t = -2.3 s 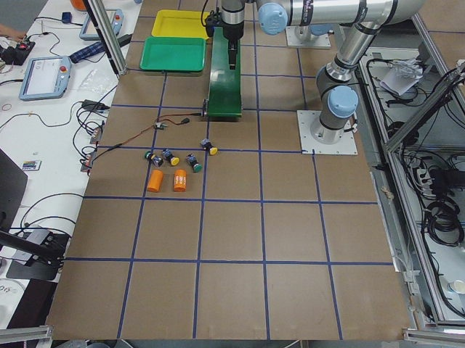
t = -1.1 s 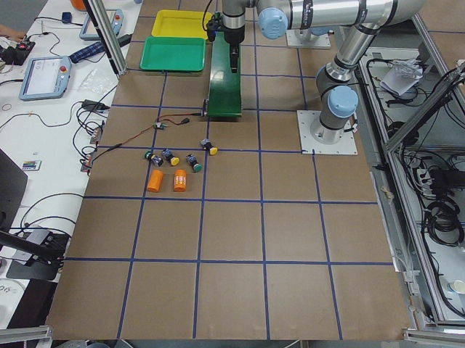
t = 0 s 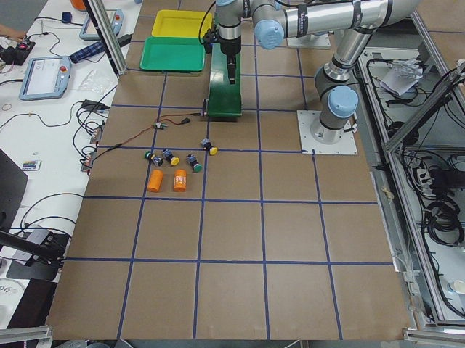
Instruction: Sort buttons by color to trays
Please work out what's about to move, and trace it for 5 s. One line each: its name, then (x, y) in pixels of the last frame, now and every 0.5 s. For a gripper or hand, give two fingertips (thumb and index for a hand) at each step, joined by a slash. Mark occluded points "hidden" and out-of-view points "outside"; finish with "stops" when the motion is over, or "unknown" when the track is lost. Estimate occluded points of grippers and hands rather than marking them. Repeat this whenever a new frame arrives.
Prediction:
human hand: (18, 40)/(26, 37) (17, 41)/(25, 38) (15, 41)/(23, 39) (14, 42)/(21, 40) (10, 37)/(17, 37) (7, 40)/(12, 41) (3, 47)/(8, 48) (1, 50)/(6, 51) outside outside outside
robot's left gripper: (232, 84)/(232, 70) (228, 91)/(227, 77) (217, 116)/(216, 101) (185, 143)/(187, 127) (158, 160)/(162, 143) (151, 172)/(158, 155) (148, 178)/(156, 161) (148, 181)/(156, 164) (149, 186)/(157, 169) stops
robot's right gripper: outside outside outside outside outside outside outside outside outside outside (209, 6)/outside

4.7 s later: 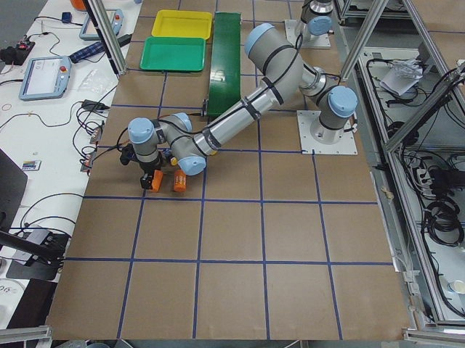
plain orange cylinder: (155, 181) (156, 181) (157, 172) (172, 146) (191, 115) (203, 105) (213, 104) (223, 102) (222, 99) (221, 96) (221, 93)
human hand: outside outside (10, 46)/(17, 45) (12, 41)/(18, 39) (13, 35)/(20, 31) stops
robot's left gripper: (151, 188)/(159, 170) (152, 188)/(160, 171) (154, 183)/(161, 167) (157, 144)/(164, 128) (190, 117)/(195, 101) (212, 108)/(215, 94) (220, 107)/(223, 94) (223, 107)/(226, 93) (220, 98)/(223, 84) (203, 110)/(205, 94) (176, 141)/(181, 124)
robot's right gripper: outside (205, 10)/(207, 1) (196, 8)/outside (194, 0)/outside outside outside outside outside stops

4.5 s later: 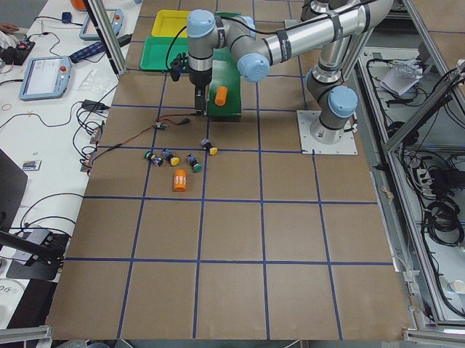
plain orange cylinder: (221, 96) (221, 93) (221, 91) (221, 89) (221, 86) (221, 83) (222, 81) (222, 79) (222, 77) (222, 74) (223, 72)
orange cylinder with white lettering: (179, 181) (179, 181) (179, 181) (179, 181) (179, 181) (179, 181) (179, 181) (180, 175) (180, 162) (183, 144) (196, 128)
robot's left gripper: (200, 113)/(202, 97) (174, 145)/(180, 127) (168, 171)/(174, 152) (173, 179)/(177, 160) (176, 184)/(179, 165) (179, 188)/(182, 169) (180, 189)/(183, 171) (181, 190)/(184, 172) (180, 180)/(183, 163) (186, 147)/(190, 129) (206, 120)/(210, 104)
robot's right gripper: outside outside outside outside outside (220, 1)/outside (222, 3)/outside outside outside outside outside

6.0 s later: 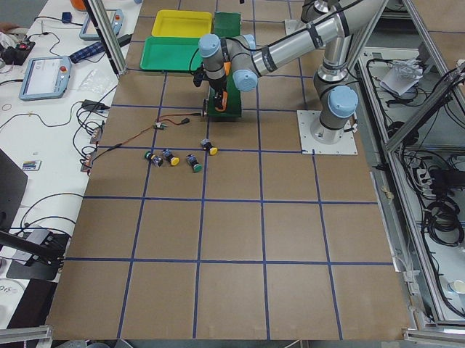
plain orange cylinder: (225, 68) (225, 66) (225, 63) (225, 61) (225, 58) (225, 56) (225, 54) (225, 52) hidden hidden hidden
orange cylinder with white lettering: (222, 102) (221, 100) (221, 98) hidden hidden hidden hidden hidden hidden (222, 80) (223, 78)
yellow push button: (209, 147) (209, 147) (209, 147) (209, 147) (209, 147) (208, 145) (206, 141) (204, 136) (207, 123) (214, 105) (222, 103)
robot's left gripper: (222, 109)/(225, 95) (221, 107)/(225, 92) (208, 105)/(211, 90) (187, 125)/(194, 110) (196, 145)/(207, 130) (205, 150)/(216, 136) (206, 153)/(215, 141) (204, 147)/(209, 141) (204, 123)/(207, 116) (217, 108)/(216, 102) (224, 109)/(223, 102)
robot's right gripper: (242, 5)/outside (243, 8)/outside (240, 11)/(227, 5) (239, 8)/(225, 4) (240, 4)/(224, 0) (240, 9)/(225, 7) (243, 17)/(228, 17) (242, 22)/(227, 24) (238, 26)/(223, 25) stops

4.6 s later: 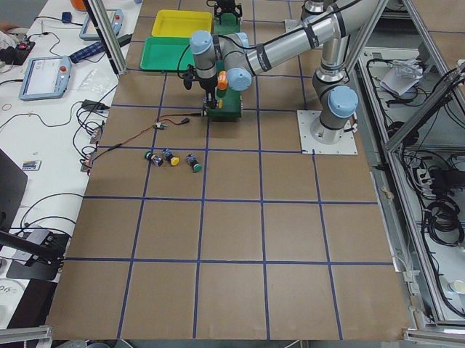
plain orange cylinder: hidden hidden hidden (226, 40) (226, 38) (226, 36) (226, 34) (226, 32) (226, 30) (226, 29) (227, 27)
orange cylinder with white lettering: (222, 80) (223, 77) (223, 75) (223, 73) hidden hidden hidden (224, 63) (224, 61) (224, 59) (224, 57)
yellow push button: (214, 104) (223, 103) (224, 103) (224, 103) (223, 100) (223, 97) (224, 94) (224, 92) (224, 90) hidden hidden
green push button: (194, 163) (194, 163) (194, 163) (194, 163) (194, 163) (194, 163) (194, 163) (194, 163) (194, 163) (199, 146) (203, 129)
robot's left gripper: (218, 108)/(218, 101) (224, 109)/(223, 102) (225, 110)/(223, 102) (220, 108)/(216, 94) (202, 114)/(203, 99) (191, 144)/(198, 128) (183, 157)/(197, 144) (183, 166)/(198, 154) (186, 167)/(197, 157) (190, 159)/(195, 154) (198, 132)/(201, 126)

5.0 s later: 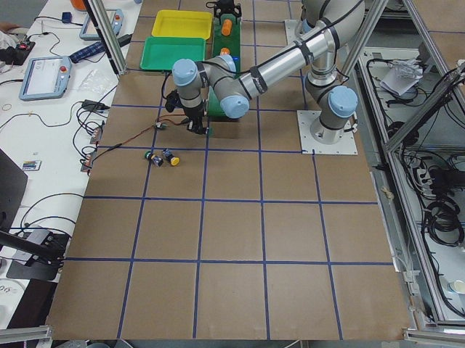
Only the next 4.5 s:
plain orange cylinder: (227, 27) (227, 25) (227, 24) (227, 22) (227, 21) (227, 19) (226, 17) stops
orange cylinder with white lettering: (224, 57) hidden hidden hidden hidden hidden hidden (225, 43) stops
yellow push button: hidden (224, 82) (224, 80) (224, 78) (225, 75) (225, 73) (225, 71) (225, 69) stops
green push button: (203, 130) (214, 111) (218, 104) (220, 99) (221, 95) (221, 92) (221, 89) (221, 87) (221, 85) (221, 83)
robot's left gripper: (198, 134)/(200, 128) (212, 113)/(213, 107) (215, 107)/(215, 101) (219, 106)/(219, 95) (212, 105)/(213, 91) (192, 123)/(195, 107) (170, 146)/(180, 131) (162, 157)/(175, 144) (161, 163)/(174, 150) (162, 164)/(174, 152)

